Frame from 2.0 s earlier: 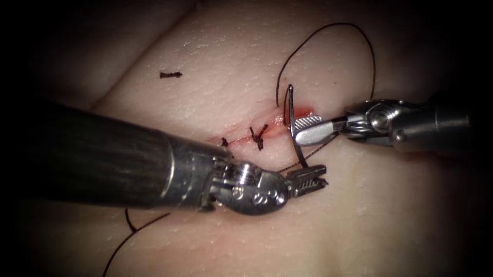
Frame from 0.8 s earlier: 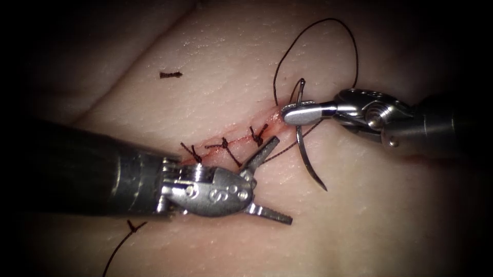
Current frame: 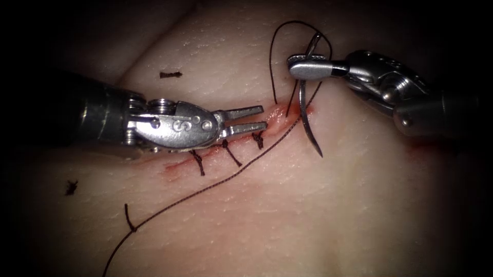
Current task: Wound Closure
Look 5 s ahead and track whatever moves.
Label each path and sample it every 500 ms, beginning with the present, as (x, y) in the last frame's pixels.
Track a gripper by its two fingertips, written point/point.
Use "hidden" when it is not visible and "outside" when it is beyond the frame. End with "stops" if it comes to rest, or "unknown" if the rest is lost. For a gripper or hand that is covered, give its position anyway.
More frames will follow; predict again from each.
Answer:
curved metal suture needle: (304, 95) (295, 88) (287, 85) (293, 87) (304, 89) (302, 90) (297, 97) (289, 97) (285, 101) (282, 107) (282, 110)
black suture thread: (256, 125) (255, 126) (253, 126) (256, 128) (256, 129) (259, 136) (259, 146) (255, 149) (251, 150) stops
left gripper: (263, 109)/(267, 125) (290, 125)/(293, 137) (287, 135)/(289, 143) (277, 130)/(279, 136) (279, 141)/(280, 146) (280, 133)/(281, 139) (276, 128)/(276, 133) (274, 126)/(275, 140) (273, 126)/(274, 143) stops
right gripper: (288, 60)/(290, 71) (281, 49)/(281, 60) (275, 44)/(275, 56) (285, 47)/(282, 59) (297, 47)/(295, 60) (297, 50)/(293, 63) (293, 58)/(289, 72) (281, 62)/(278, 76) (276, 72)/(273, 86) (273, 84)/(269, 97) (272, 92)/(269, 104)

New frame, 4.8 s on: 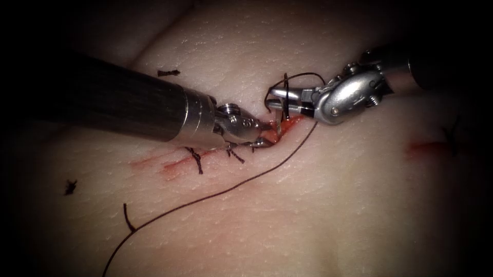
left gripper: (271, 126)/(273, 144) (271, 122)/(276, 145) (277, 131)/(282, 154) (282, 142)/(289, 164) (285, 146)/(291, 168) (287, 150)/(294, 172) (289, 154)/(296, 175) (292, 157)/(298, 178) (292, 162)/(298, 183) (290, 167)/(295, 188) (293, 168)/(298, 188)
right gripper: (271, 91)/(267, 104) (274, 93)/(272, 105) (274, 91)/(272, 103) (272, 89)/(271, 100) (271, 86)/(270, 98) (270, 84)/(269, 96) (269, 81)/(269, 94) (268, 78)/(267, 91) (266, 78)/(265, 90) stops

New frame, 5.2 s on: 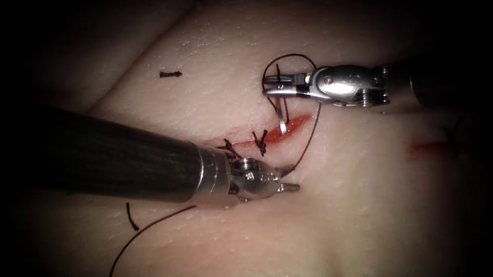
curved metal suture needle: (280, 108) (281, 108) (283, 111) (284, 114) (285, 120) (286, 131) (288, 144) (293, 148) (292, 145) (286, 132) (281, 127)
black suture thread: (248, 144) (249, 143) (249, 144) (250, 144) (250, 144) (251, 148) (251, 155) (253, 157) (256, 154) (257, 145) (256, 131)
left gripper: (294, 168)/(300, 188) (296, 169)/(302, 189) (296, 170)/(301, 190) (296, 172)/(301, 191) (298, 175)/(303, 193) (299, 176)/(302, 193) (296, 176)/(298, 192) (289, 176)/(292, 196) (293, 167)/(297, 190) (297, 160)/(300, 182) (305, 152)/(310, 174)
right gripper: (264, 80)/(263, 92) (264, 82)/(263, 93) (265, 85)/(265, 96) (267, 87)/(267, 98) (267, 93)/(267, 103) (265, 108)/(267, 116) (267, 128)/(268, 133) (273, 128)/(278, 140) (280, 121)/(287, 134) (287, 116)/(294, 128) (305, 115)/(314, 128)

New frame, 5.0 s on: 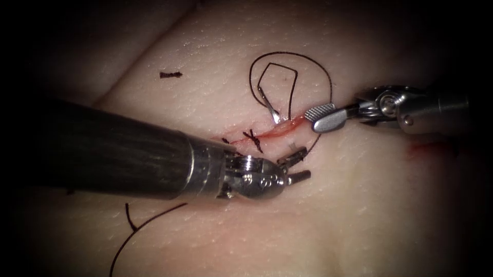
curved metal suture needle: (281, 127) (281, 124) (292, 149) (304, 175) (315, 200) (306, 192) (273, 207) (267, 221) (241, 220) (197, 206) (153, 192)
black suture thread: (256, 131) (253, 128) (260, 138) (267, 148) (274, 158) (272, 158) (269, 165) (263, 171) (252, 177) (238, 183) (223, 189)
left gripper: (305, 152)/(310, 174) (306, 146)/(309, 158) (314, 170)/(317, 183) (322, 194)/(325, 207) (330, 219)/(333, 232) (320, 235)/(323, 250) (289, 266)/(291, 276) outside outside outside (169, 259)/(176, 272)
right gripper: (305, 115)/(314, 128) (305, 122)/(314, 136) (311, 126)/(321, 141) (317, 130)/(328, 145) (324, 134)/(334, 150) (325, 138)/(336, 171) (292, 131)/(292, 172) (278, 136)/(278, 153) (272, 155)/(270, 172) (271, 186)/(267, 223) (270, 218)/(264, 274)

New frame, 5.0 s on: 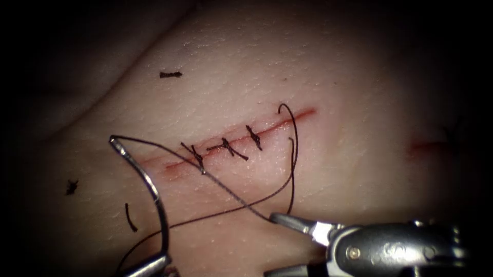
curved metal suture needle: (153, 192) (123, 187) (94, 182) (83, 180) (83, 181) (86, 181) (85, 168) (44, 140) hidden hidden hidden
black suture thread: (223, 189) (209, 177) (194, 165) (191, 161) (195, 164) (203, 172) (203, 183) (198, 181) (195, 176) (191, 168) (197, 171)
left gripper: (169, 259)/(176, 272) (139, 251)/(148, 266) (110, 243)/(120, 260) (98, 239)/(110, 258) (98, 240)/(110, 258) (102, 240)/(114, 257) (103, 228)/(114, 245) (44, 195)/(56, 212) outside outside outside
right gripper: (270, 218)/(264, 274) (270, 177)/(261, 229) (269, 137)/(258, 184) (274, 133)/(264, 169) (282, 153)/(277, 173) (286, 197)/(284, 205) (278, 238)/(273, 271) (292, 177)/(285, 234) (285, 135)/(277, 189) (264, 125)/(257, 168) (279, 132)/(274, 168)

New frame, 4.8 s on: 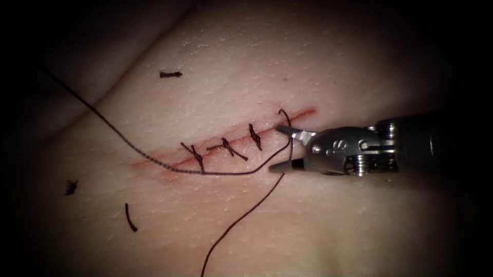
curved metal suture needle: hidden hidden hidden hidden hidden hidden hidden (41, 54) (55, 55) (59, 56) (62, 60)
black suture thread: (193, 165) (203, 180) (201, 179) (200, 175) (198, 167) (205, 156) (211, 162) (215, 171) (205, 165) (185, 152) (186, 152)
left gripper: outside outside outside outside outside outside (21, 111)/(30, 124) (58, 94)/(73, 105) (72, 94)/(85, 105) (76, 96)/(89, 107) (82, 101)/(95, 112)
right gripper: (276, 128)/(269, 168) (285, 138)/(281, 167) (287, 138)/(284, 158) (288, 126)/(282, 167) (277, 137)/(273, 165) (285, 153)/(284, 160) (292, 197)/(290, 205) outside outside (287, 264)/(281, 276) (314, 145)/(309, 195)

